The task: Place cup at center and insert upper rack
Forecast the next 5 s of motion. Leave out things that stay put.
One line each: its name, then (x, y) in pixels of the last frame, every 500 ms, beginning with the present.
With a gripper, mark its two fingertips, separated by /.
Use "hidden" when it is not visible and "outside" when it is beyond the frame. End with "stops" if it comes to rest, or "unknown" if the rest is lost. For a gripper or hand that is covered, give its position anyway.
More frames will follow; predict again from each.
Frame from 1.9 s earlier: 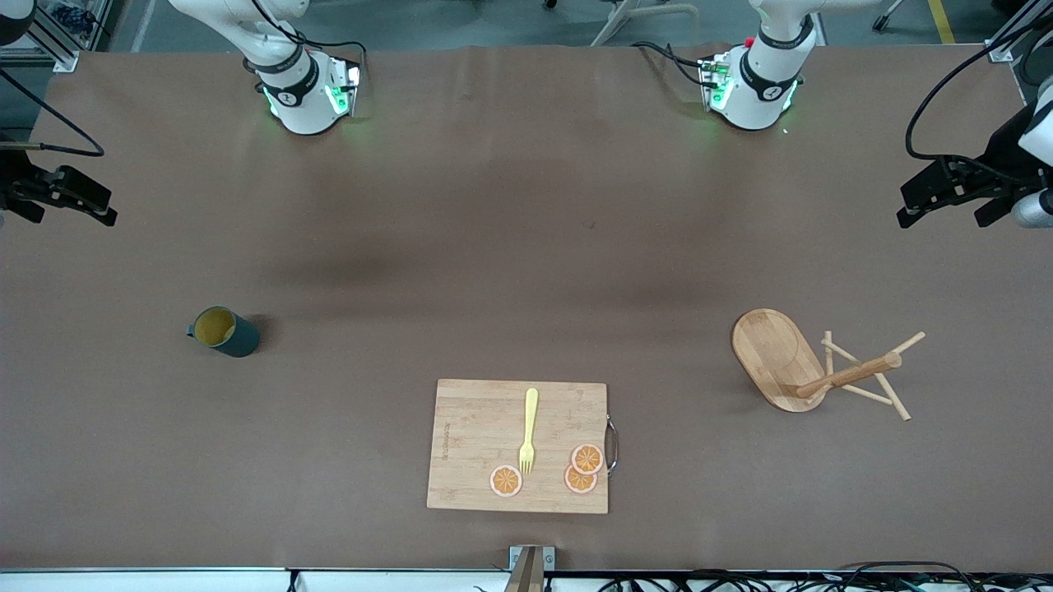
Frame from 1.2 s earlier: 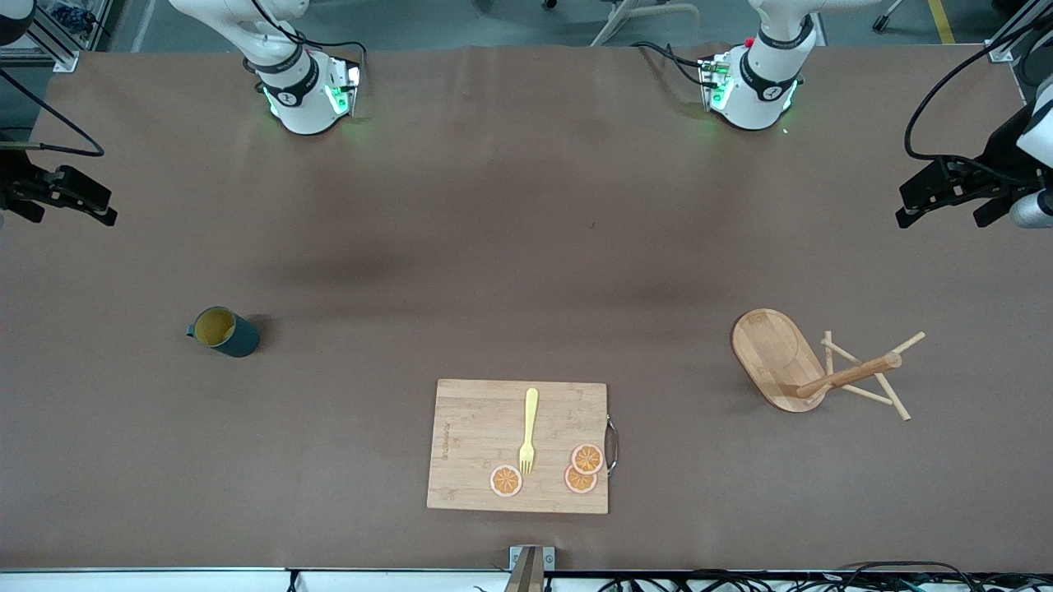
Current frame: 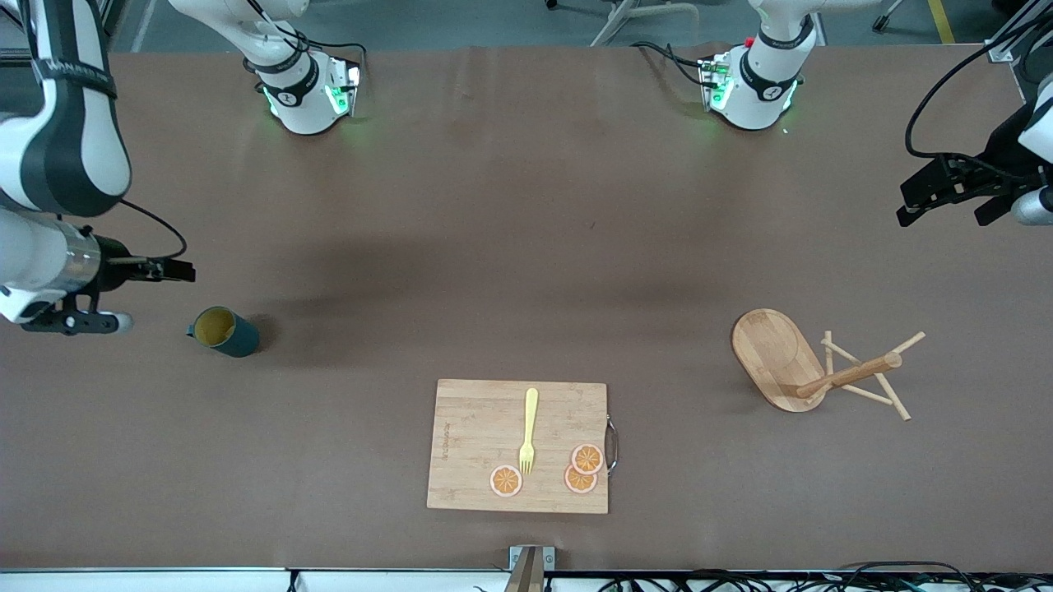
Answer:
dark teal cup: (224, 332) (224, 332) (224, 332) (224, 332) (224, 332) (250, 336) (293, 342) hidden hidden hidden (571, 278)
robot's right gripper: (136, 274)/(190, 275) (174, 299)/(223, 300) (203, 320)/(249, 316) (212, 326)/(254, 323) (225, 325)/(252, 323) (242, 321)/(244, 321) (279, 329)/(281, 329) (392, 316)/(394, 315) (478, 300)/(480, 300) (546, 276)/(548, 275) (582, 261)/(584, 261)

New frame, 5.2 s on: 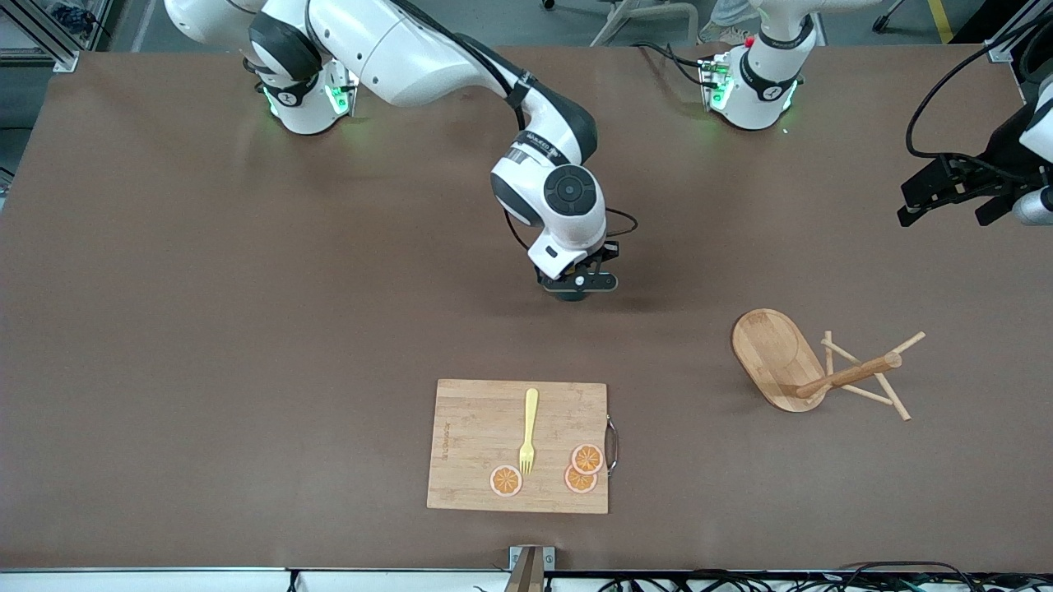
robot's left gripper: (903, 221)/(975, 220) (903, 221)/(975, 220) (902, 221)/(974, 220) (873, 219)/(942, 215) (743, 196)/(807, 183) (575, 183)/(632, 163) (507, 197)/(554, 173) (500, 213)/(541, 190) (499, 228)/(538, 209) (503, 239)/(541, 223) (504, 254)/(543, 241)
robot's right gripper: (584, 262)/(586, 262) (586, 261)/(591, 262) (580, 266)/(617, 269) (547, 283)/(596, 290) (352, 330)/(404, 347) (173, 338)/(223, 361) (43, 319)/(100, 332) outside/(64, 282) outside/(52, 283) outside/(54, 283) (8, 254)/(76, 256)

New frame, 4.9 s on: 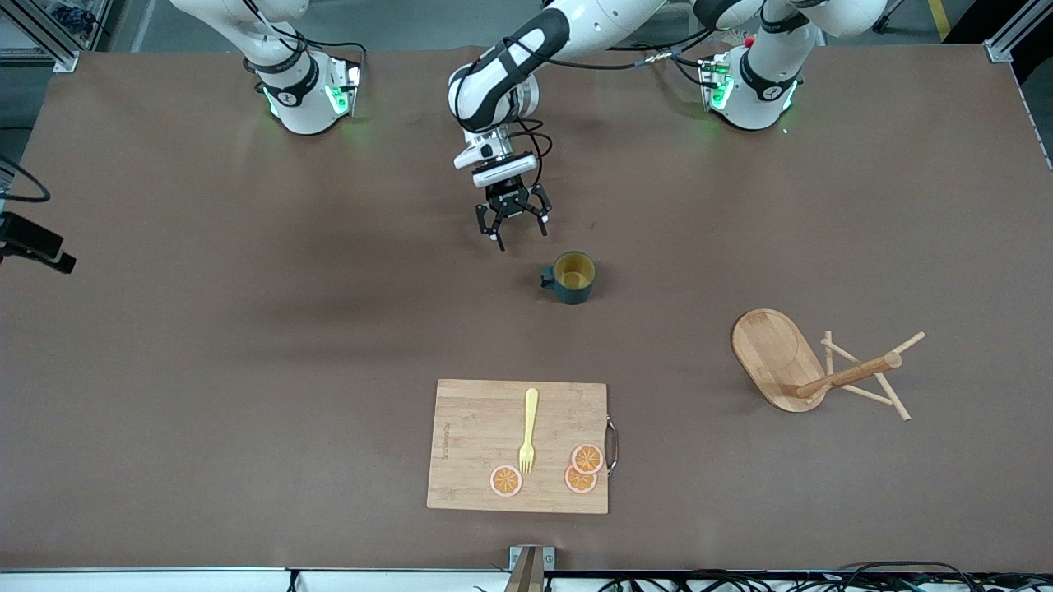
dark teal cup: (571, 278) (571, 278) (571, 278) (571, 278) (571, 278) (569, 278) (562, 276) (554, 277) (550, 269) (572, 266) (595, 262)
robot's left gripper: (505, 250)/(544, 235) (512, 267)/(551, 255) (513, 275)/(552, 263) (512, 279)/(548, 269) (514, 286)/(548, 277) (513, 293)/(545, 285) (518, 295)/(538, 290) (526, 293)/(528, 293) (515, 285)/(517, 284) (510, 271)/(512, 270) (542, 275)/(545, 273)
robot's right gripper: (0, 265)/(69, 267) (22, 240)/(88, 242) (33, 241)/(98, 243) (32, 240)/(97, 243) (34, 238)/(100, 240) (30, 236)/(96, 238) (33, 234)/(98, 236) (32, 234)/(98, 236) (32, 234)/(98, 236) (34, 234)/(100, 235) (44, 236)/(110, 236)

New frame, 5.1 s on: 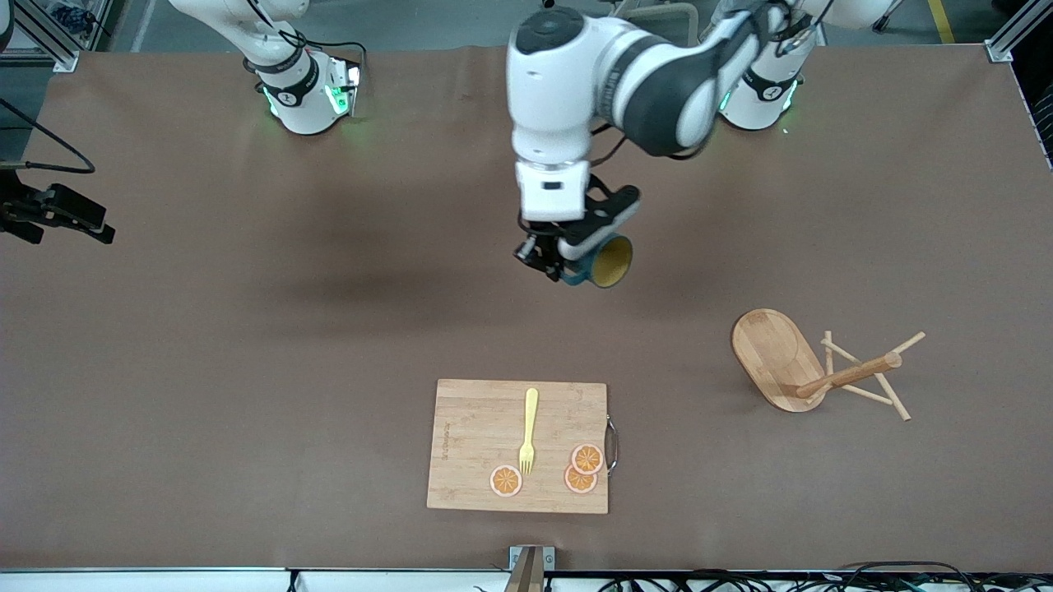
dark teal cup: (599, 261) (631, 268) (663, 275) (705, 282) (751, 288) (778, 297) (781, 310) (791, 319) (805, 326) (810, 338) (816, 350)
robot's left gripper: (554, 278)/(556, 277) (608, 301)/(610, 299) (641, 314)/(642, 312) (696, 317)/(697, 315) (749, 326)/(750, 324) (773, 333)/(774, 331) (776, 352)/(776, 349) (784, 360)/(784, 358) (798, 364)/(799, 362) (818, 370)/(818, 367) (828, 383)/(830, 357)

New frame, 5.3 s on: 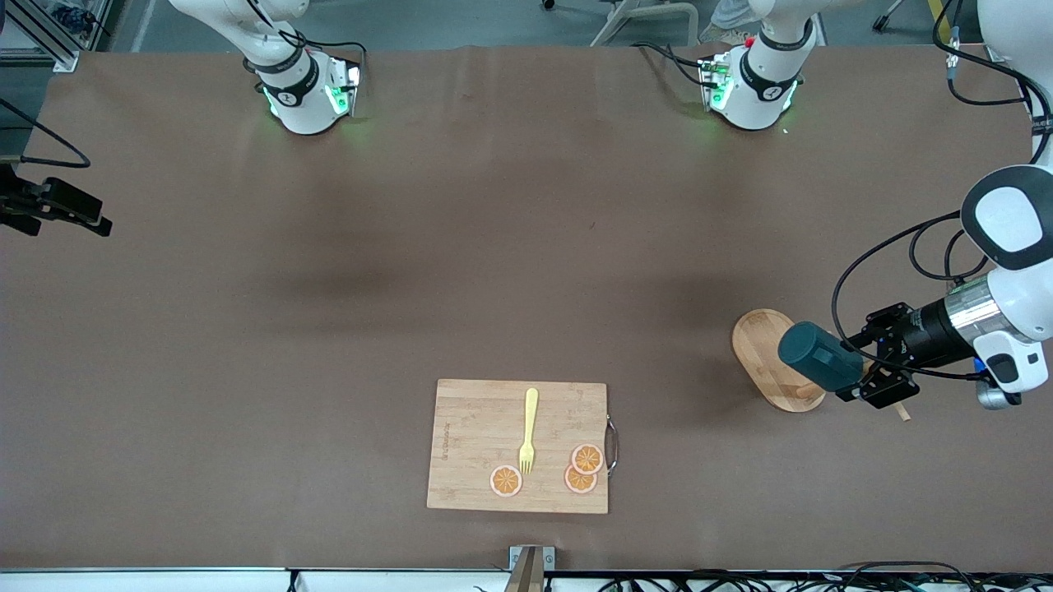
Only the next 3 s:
robot's left gripper: (841, 395)/(844, 351) (863, 381)/(878, 339) (893, 310)/(939, 291) (903, 282)/(962, 273) (914, 246)/(977, 242) (910, 241)/(975, 238) (901, 239)/(967, 238)

